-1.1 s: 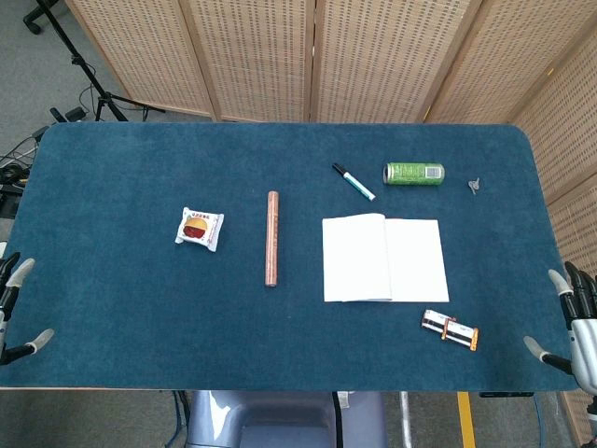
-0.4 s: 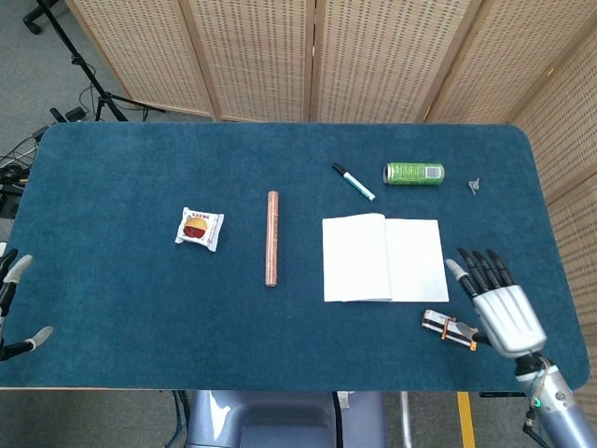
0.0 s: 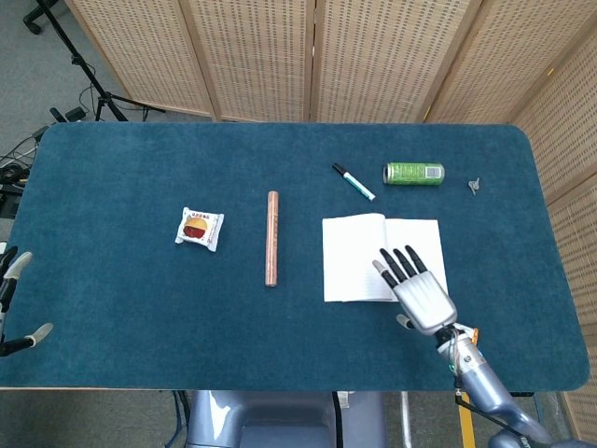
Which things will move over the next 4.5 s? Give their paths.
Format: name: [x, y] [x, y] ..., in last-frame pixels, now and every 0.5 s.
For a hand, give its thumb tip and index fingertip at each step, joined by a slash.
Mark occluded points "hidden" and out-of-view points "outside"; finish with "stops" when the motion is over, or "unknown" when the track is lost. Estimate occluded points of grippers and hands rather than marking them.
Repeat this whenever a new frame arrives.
white notebook with yellow-striped cover: [385, 259] [385, 259] [385, 259] [386, 258] [386, 257] [387, 254] [388, 251] [398, 249] [414, 247] [427, 250]
right robot hand: [398, 317]/[375, 262] [366, 306]/[338, 258] [359, 301]/[335, 255] [358, 297]/[336, 253] [359, 295]/[340, 256] [361, 294]/[345, 256] [364, 286]/[350, 253] [377, 268]/[369, 243] [405, 259]/[412, 231] [438, 263]/[468, 222]

